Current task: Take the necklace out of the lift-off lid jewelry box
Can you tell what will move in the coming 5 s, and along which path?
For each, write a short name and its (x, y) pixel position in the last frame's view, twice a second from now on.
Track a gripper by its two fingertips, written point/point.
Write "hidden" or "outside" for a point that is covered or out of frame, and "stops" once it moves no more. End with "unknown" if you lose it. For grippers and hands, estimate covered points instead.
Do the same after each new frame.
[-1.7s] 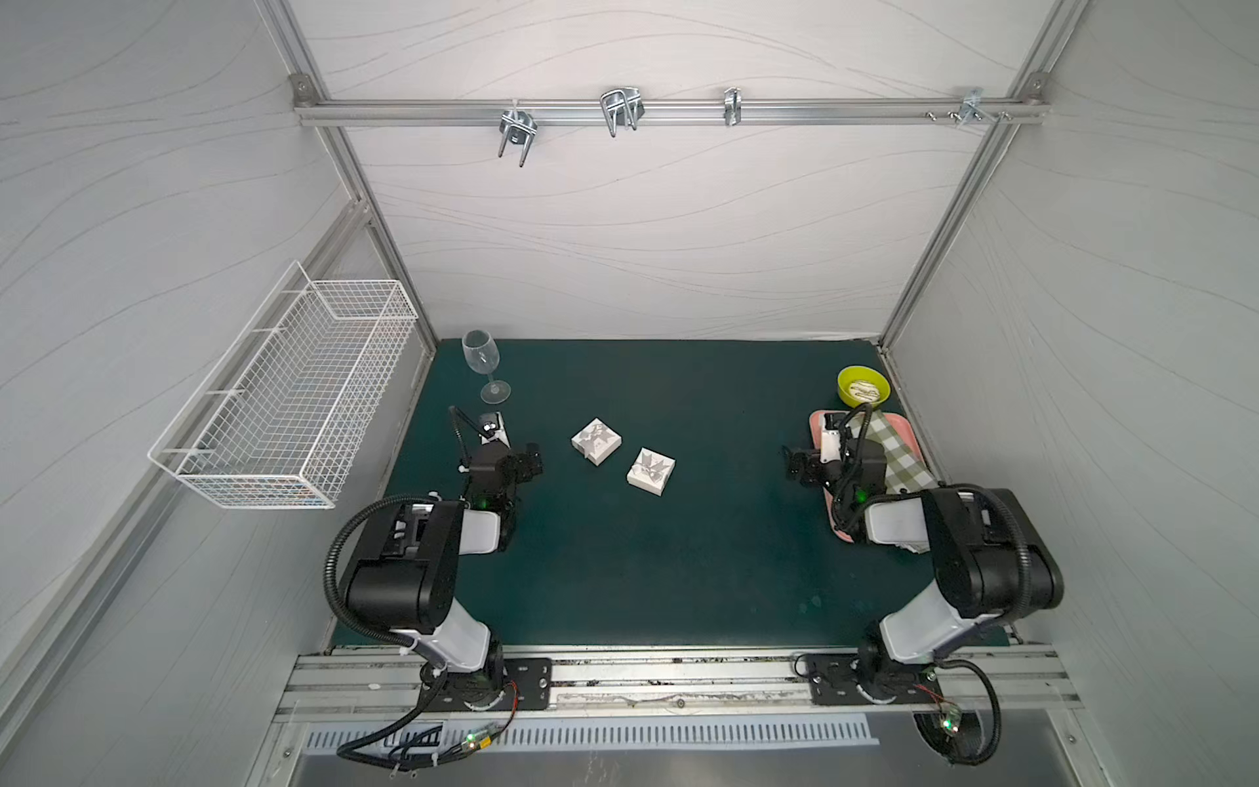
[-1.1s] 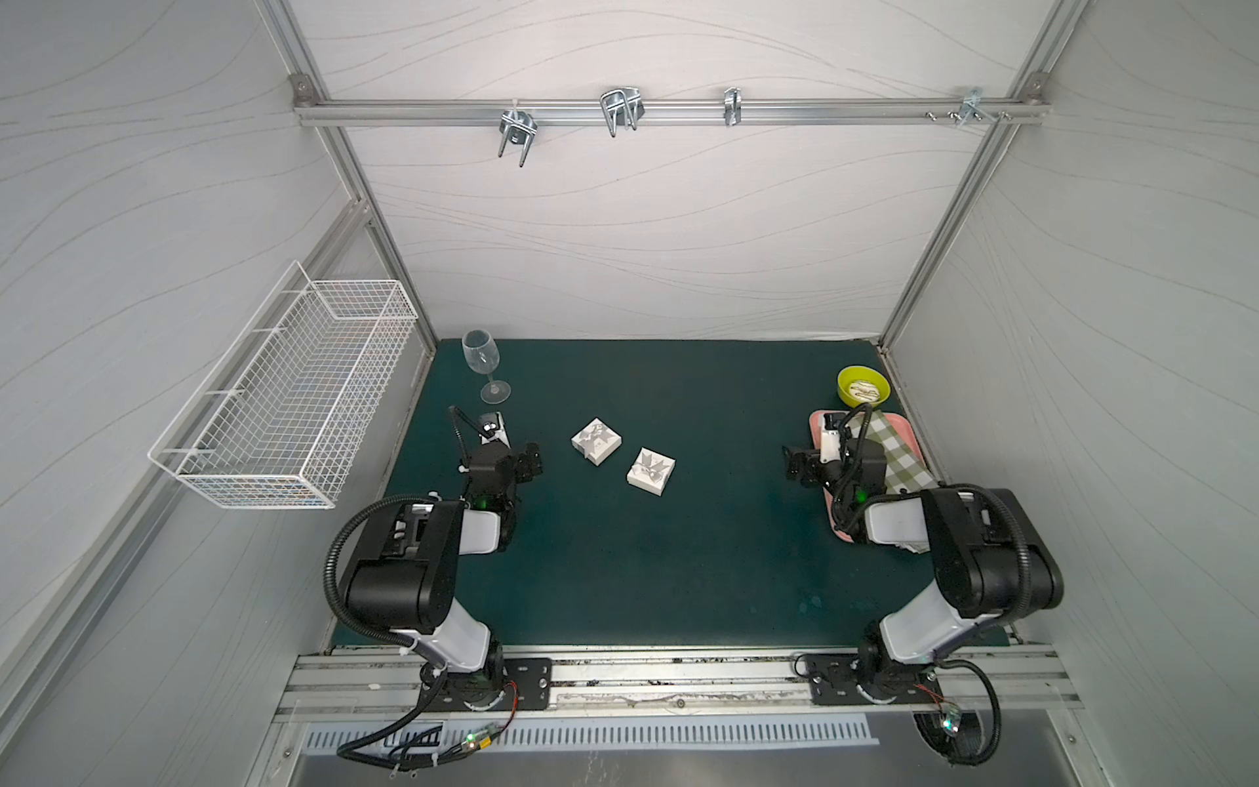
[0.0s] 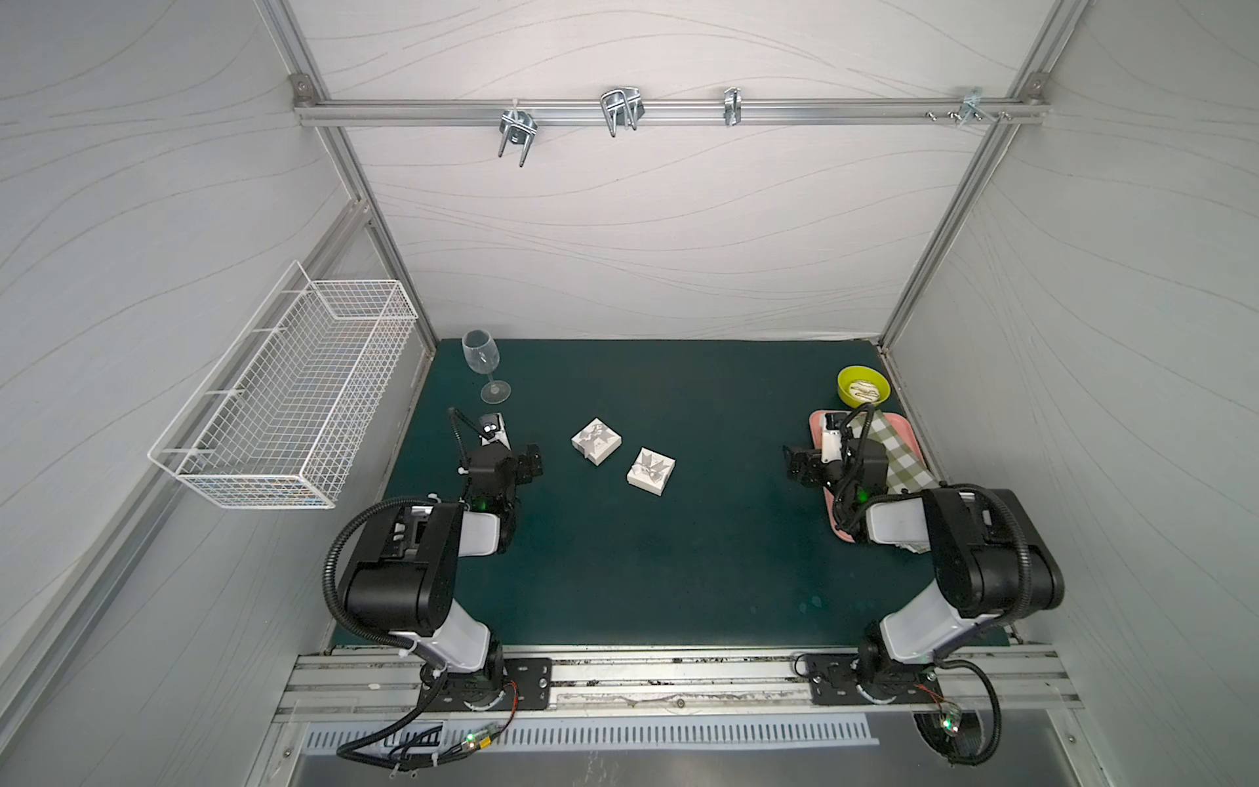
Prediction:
white gift box lid with bow: (651, 468) (651, 468) (651, 468) (651, 468) (651, 469) (647, 476) (651, 492) (679, 504) (716, 494) stops
white jewelry box base: (651, 474) (651, 474) (651, 474) (651, 474) (651, 475) (647, 480) (651, 496) (679, 508) (716, 499) stops
left gripper: (537, 449)/(539, 470) (553, 473)/(554, 495) (569, 497)/(569, 520) (578, 505)/(577, 529) (584, 509)/(582, 533) (584, 506)/(582, 531) (584, 510)/(582, 533) (626, 529)/(616, 559) (676, 548)/(655, 578) (692, 536)/(673, 564) (700, 529)/(683, 556)
right gripper: (787, 453)/(789, 476) (721, 462)/(732, 483) (655, 472)/(674, 490) (637, 476)/(658, 492) (631, 478)/(653, 492) (629, 480)/(655, 494) (637, 490)/(661, 506) (669, 498)/(687, 517) (703, 493)/(726, 506) stops

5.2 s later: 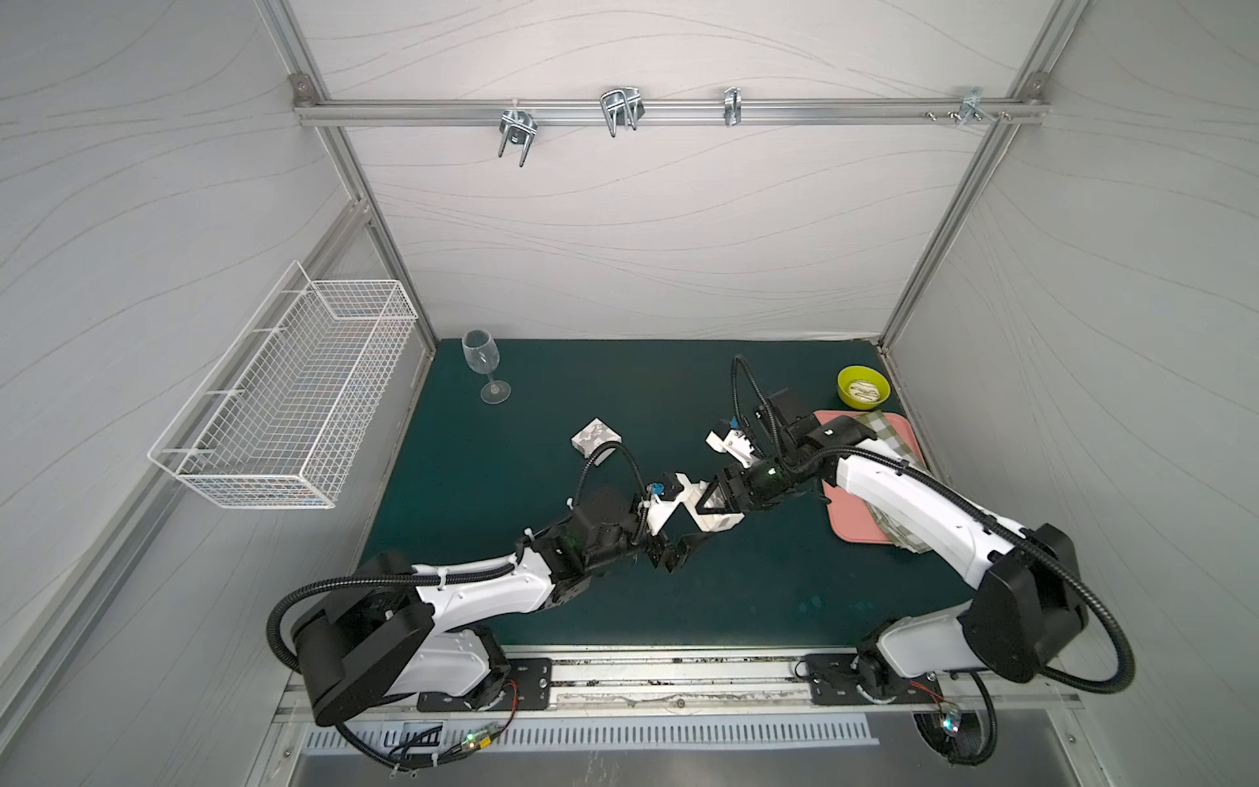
white gift box lid with bow: (716, 504) (716, 502) (718, 496) (738, 469) (743, 455) (740, 451) (740, 451) (740, 451) hidden hidden hidden
white jewelry box base: (716, 508) (716, 508) (714, 502) (699, 512) (689, 518) (684, 515) (681, 507) (679, 504) (679, 506) (679, 506) (689, 514)
left gripper: (702, 527)/(687, 555) (706, 517)/(698, 539) (698, 498)/(704, 525) (686, 503)/(693, 532) (676, 507)/(685, 539) (669, 504)/(681, 538) (663, 498)/(678, 532) (659, 495)/(676, 532) (659, 496)/(677, 533) (659, 496)/(677, 533) (650, 509)/(659, 543)
right gripper: (700, 502)/(726, 514) (700, 502)/(726, 512) (702, 494)/(726, 504) (722, 463)/(743, 477) (728, 440)/(747, 452) (722, 436)/(742, 450) (718, 465)/(734, 477) (706, 497)/(717, 505) (692, 498)/(704, 506) (692, 499)/(702, 506) (700, 504)/(711, 514)

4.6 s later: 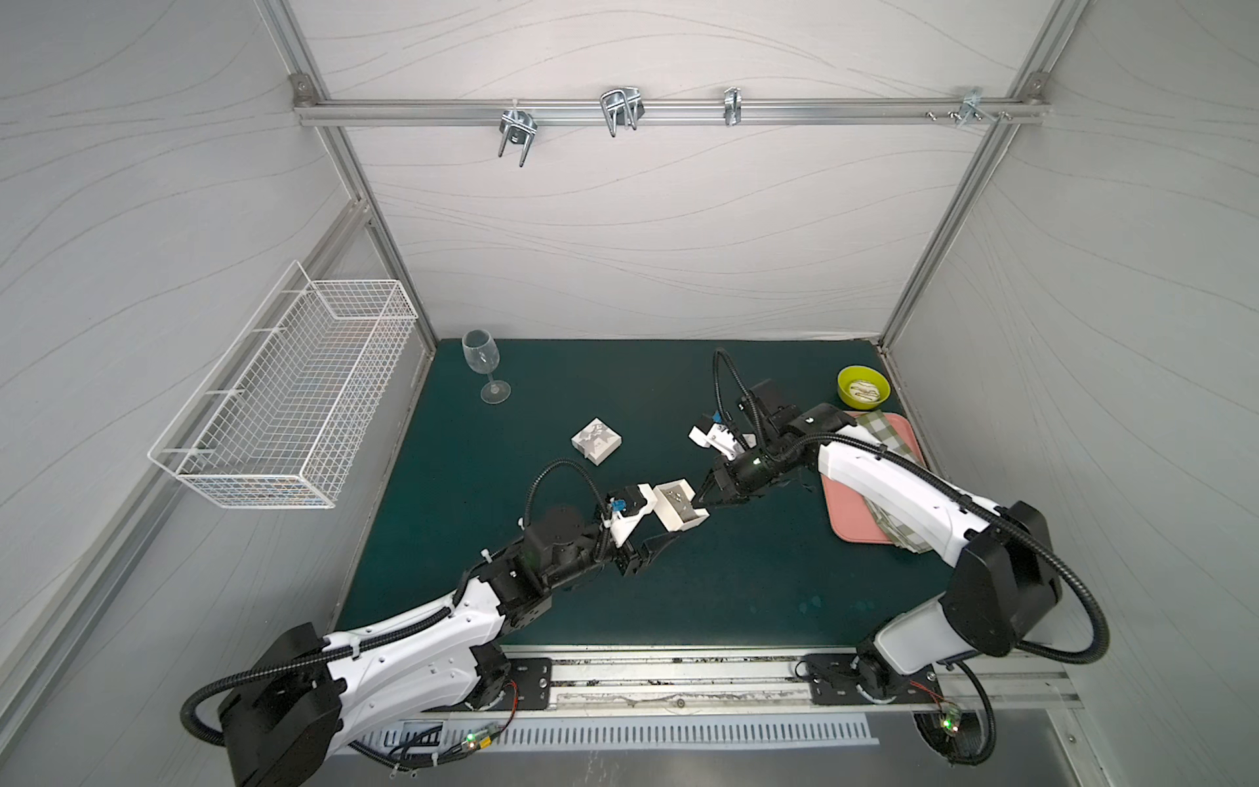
white jewelry box base: (679, 506) (692, 516) (705, 527) (711, 531) (712, 531) (709, 534) (705, 538) stops
grey foam insert: (679, 504) (692, 514) (705, 523) (711, 528) (712, 529) (709, 532) (705, 536) stops
thin silver necklace: (679, 504) (692, 514) (705, 523) (711, 528) (712, 529) (709, 532) (705, 536) (702, 539) hidden hidden (698, 535)
left gripper: (659, 496)/(677, 533) (648, 512)/(655, 545) (636, 529)/(632, 558) (644, 535)/(637, 559) (666, 534)/(658, 553) (676, 531)/(669, 548) (679, 527)/(673, 542) stops
right gripper: (692, 500)/(702, 506) (702, 505)/(713, 515) (712, 510)/(724, 525) (711, 515)/(723, 532) (702, 521)/(715, 537) (699, 524)/(713, 540) (701, 525)/(715, 541) (704, 527)/(718, 543) (700, 533)/(713, 547) (694, 539)/(708, 551) (700, 529)/(711, 542)

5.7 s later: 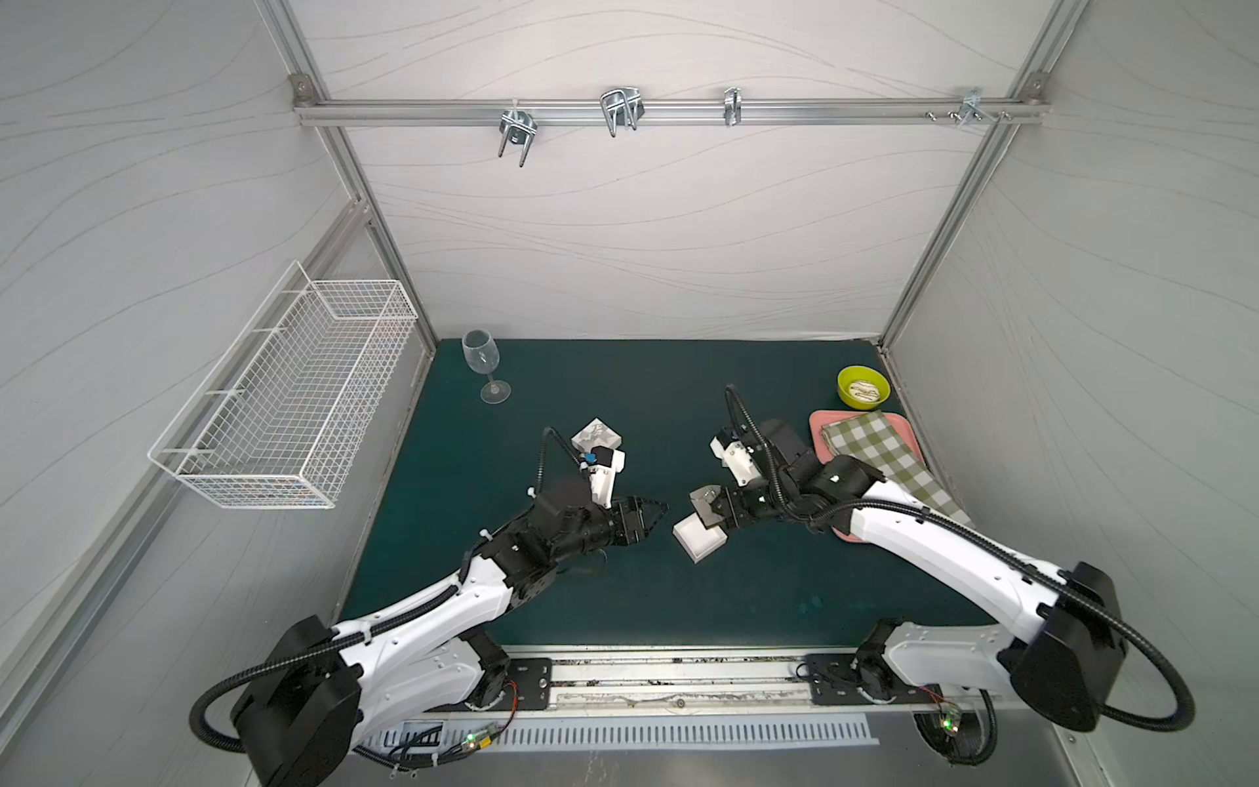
grey foam insert: (708, 504) (704, 494) (704, 492) (706, 488) (695, 490) (686, 487) (686, 494) (689, 504) (699, 510) (693, 508) (698, 477)
thin silver necklace: (708, 504) (704, 494) (704, 492) (706, 488) (695, 491) (686, 489) (686, 497) (689, 508) (697, 515) (692, 515) (696, 492)
left gripper: (667, 504)/(659, 523) (690, 514)/(683, 531) (694, 504)/(687, 523) (704, 506)/(696, 521) (693, 507)/(690, 516) (687, 508)/(685, 515) (681, 516)/(679, 524) (675, 527)/(673, 535) (682, 528)/(680, 536) (674, 520)/(672, 528) (679, 494)/(672, 503)
right gripper: (712, 502)/(718, 514) (706, 492)/(712, 504) (706, 490)/(712, 502) (708, 486)/(714, 498) (710, 489)/(719, 502) (726, 477)/(739, 497) (721, 479)/(730, 500) (710, 484)/(712, 506) (707, 486)/(705, 508) (702, 496)/(703, 504) (706, 466)/(708, 474)

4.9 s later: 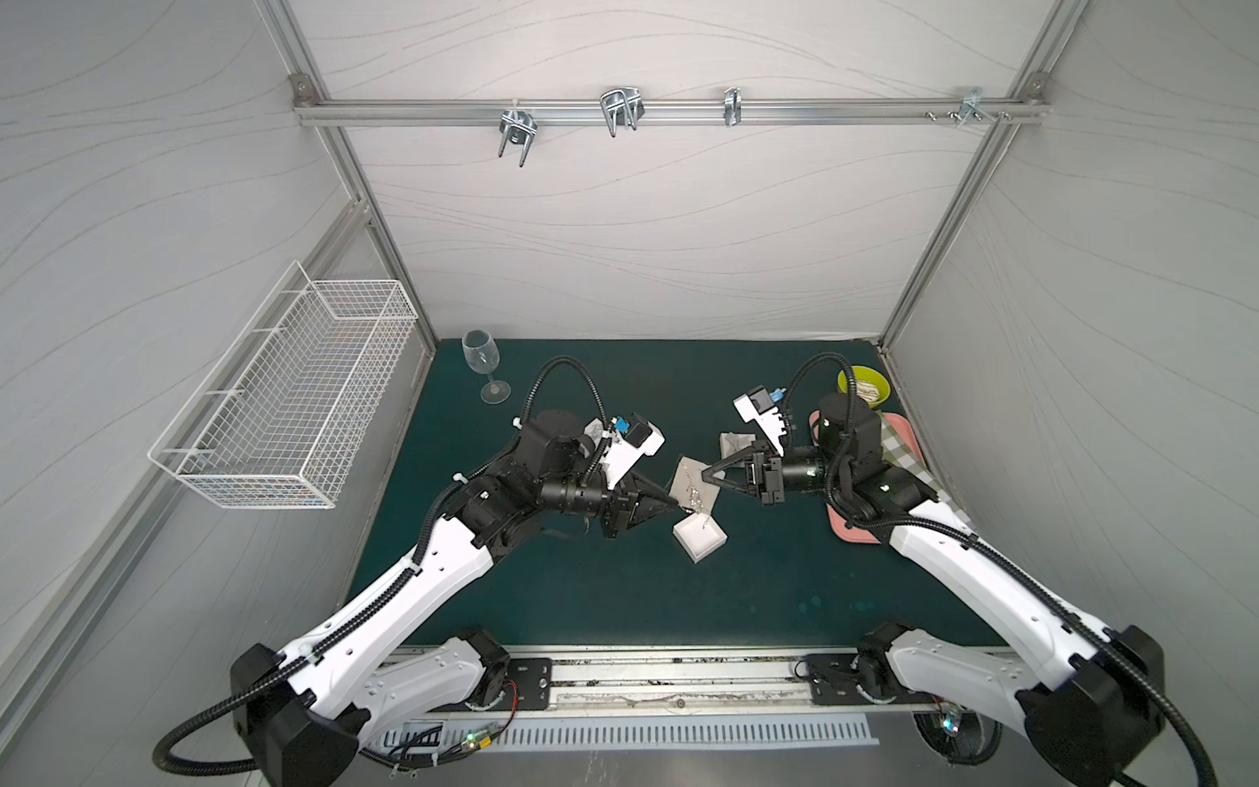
grey foam insert: (694, 484) (710, 451) (722, 433) (722, 433) (722, 433) (723, 439) (729, 462) (732, 497) (734, 515) stops
thin silver necklace: (692, 496) (708, 476) (716, 462) (716, 459) (715, 457) (704, 449) (676, 448) (650, 461) (632, 444) (668, 427) (645, 447)
left gripper: (681, 500)/(675, 508) (671, 472)/(661, 486) (712, 482)/(704, 500) (724, 474)/(721, 492) (719, 464)/(717, 475) (693, 454)/(693, 462) (639, 445)/(639, 451) (634, 437)/(633, 443) (661, 414)/(657, 422) (661, 419)/(658, 425) (635, 462)/(628, 472)
right gripper: (702, 472)/(704, 480) (722, 443)/(722, 451) (730, 427)/(730, 435) (730, 427)/(730, 435) (730, 427)/(730, 435) (733, 430)/(733, 438) (740, 453)/(740, 460) (742, 489)/(742, 497) (742, 507)/(742, 515) stops

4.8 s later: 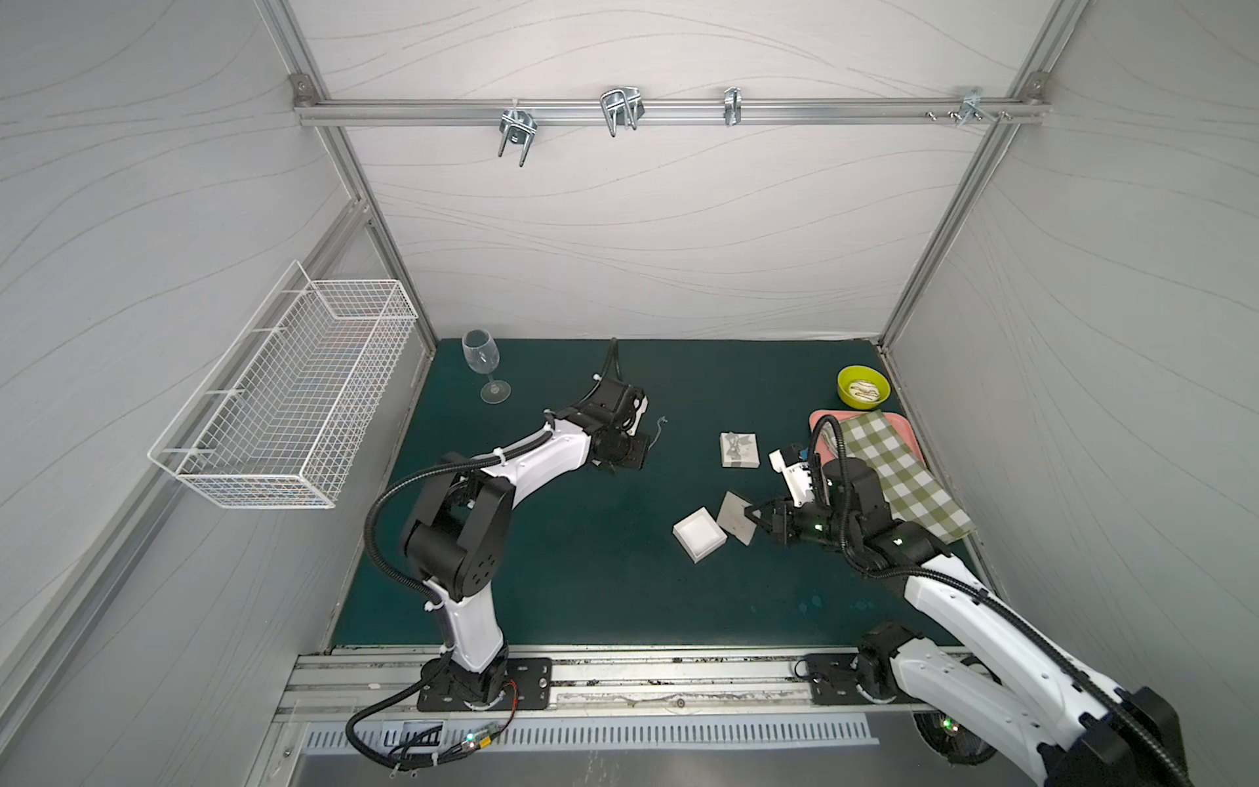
grey foam insert: (738, 517) (733, 526) (728, 517) (722, 503) (715, 498) (707, 498) (689, 511) (698, 523) (704, 516) (701, 521) (702, 532)
thin silver necklace: (651, 439) (635, 460) stops
left gripper: (645, 451)/(641, 458) (619, 478)/(608, 491) (648, 486)/(639, 500) (691, 489)/(686, 503) (703, 492)/(700, 504) (695, 494)/(693, 504) (679, 508)/(677, 515) (686, 518)/(684, 526) (695, 513)/(693, 521) (693, 519)/(691, 527) (694, 527)/(690, 537)
right gripper: (746, 510)/(746, 517) (742, 516)/(742, 524) (737, 507)/(738, 515) (732, 495)/(734, 503) (732, 489)/(735, 499) (736, 488)/(739, 502) (743, 500)/(747, 514) (739, 515)/(743, 527) (725, 521)/(731, 532) (719, 523)/(725, 535) (709, 525)/(715, 535)

